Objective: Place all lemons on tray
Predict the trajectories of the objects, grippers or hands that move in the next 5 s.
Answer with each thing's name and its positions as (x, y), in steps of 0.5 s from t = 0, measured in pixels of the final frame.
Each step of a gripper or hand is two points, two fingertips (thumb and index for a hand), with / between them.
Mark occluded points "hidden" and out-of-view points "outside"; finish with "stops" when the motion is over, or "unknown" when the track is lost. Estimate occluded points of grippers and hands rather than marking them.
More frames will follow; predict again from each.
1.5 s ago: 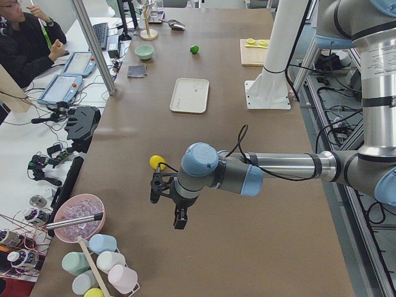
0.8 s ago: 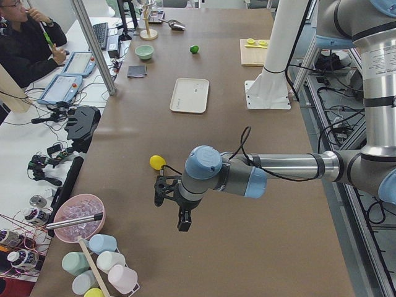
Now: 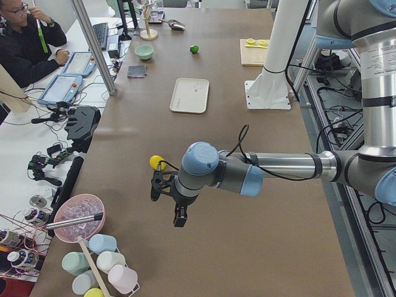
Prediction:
hand on the left: (33, 11)/(28, 9) (33, 11)/(28, 8) (33, 10)/(27, 7) (32, 10)/(27, 6) (33, 10)/(28, 6) (34, 10)/(29, 6) (34, 10)/(28, 7) (34, 12)/(29, 9) (37, 12)/(33, 9) (42, 10)/(39, 6) (47, 8)/(45, 3)
hand on the right: (62, 50)/(68, 53) (65, 54)/(71, 56) (68, 58)/(73, 60) (70, 62)/(76, 63) (61, 70)/(66, 70) (50, 78)/(56, 78) (54, 61)/(58, 62) (62, 51)/(66, 53) (65, 51)/(70, 52) stops
robot's left gripper: (175, 222)/(177, 197) (168, 219)/(173, 195) (156, 191)/(166, 170) (150, 171)/(162, 153) (143, 163)/(155, 148) (146, 157)/(156, 144) (151, 160)/(161, 148) (151, 163)/(162, 151) (150, 165)/(161, 153) (149, 168)/(159, 156) (149, 170)/(160, 158)
robot's right gripper: (201, 1)/outside (200, 1)/outside (198, 1)/outside (194, 4)/outside (190, 12)/(189, 8) (184, 20)/(184, 15) (180, 29)/(181, 25) (181, 32)/(181, 27) (182, 35)/(183, 31) stops

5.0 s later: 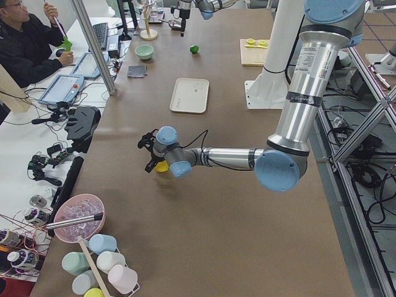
yellow lemon: (161, 165) (158, 159) (154, 153) hidden hidden hidden hidden (172, 97) (179, 97) (184, 97) hidden
green lime: (194, 50) (194, 50) (194, 50) (194, 50) (194, 50) (194, 50) (194, 49) (192, 51) (188, 56) (187, 63) (188, 72)
robot's left gripper: (149, 170)/(160, 158) (152, 172)/(161, 161) (150, 162)/(157, 152) (142, 150)/(149, 139) (140, 140)/(146, 129) (152, 118)/(156, 107) (163, 107)/(166, 97) (167, 102)/(169, 92) (175, 104)/(177, 94) (182, 102)/(183, 93) (179, 103)/(181, 91)
robot's right gripper: (182, 38)/(183, 33) (182, 38)/(182, 33) (183, 42)/(183, 37) (187, 48)/(186, 43) (192, 51)/(189, 46) (194, 52)/(191, 47) (193, 53)/(190, 48) (191, 53)/(189, 50) (186, 58)/(184, 56) (182, 69)/(181, 66) (183, 78)/(182, 75)

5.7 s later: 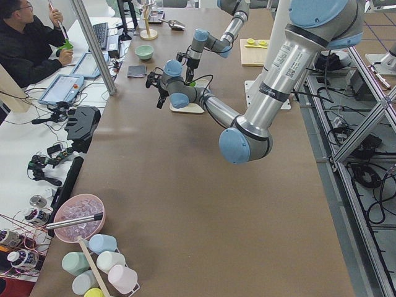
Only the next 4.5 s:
robot's left gripper: (159, 107)/(164, 95) (150, 113)/(156, 100) (140, 125)/(147, 111) (131, 150)/(142, 137) (136, 186)/(147, 171) (139, 202)/(146, 181) (144, 211)/(150, 188) (148, 222)/(154, 199) (151, 225)/(156, 201) (151, 225)/(156, 201)
robot's right gripper: (186, 90)/(185, 87) (183, 88)/(183, 82) (176, 61)/(175, 56) (180, 35)/(177, 30) (181, 24)/(180, 18) (188, 9)/(187, 5) outside outside (200, 3)/outside (199, 4)/outside

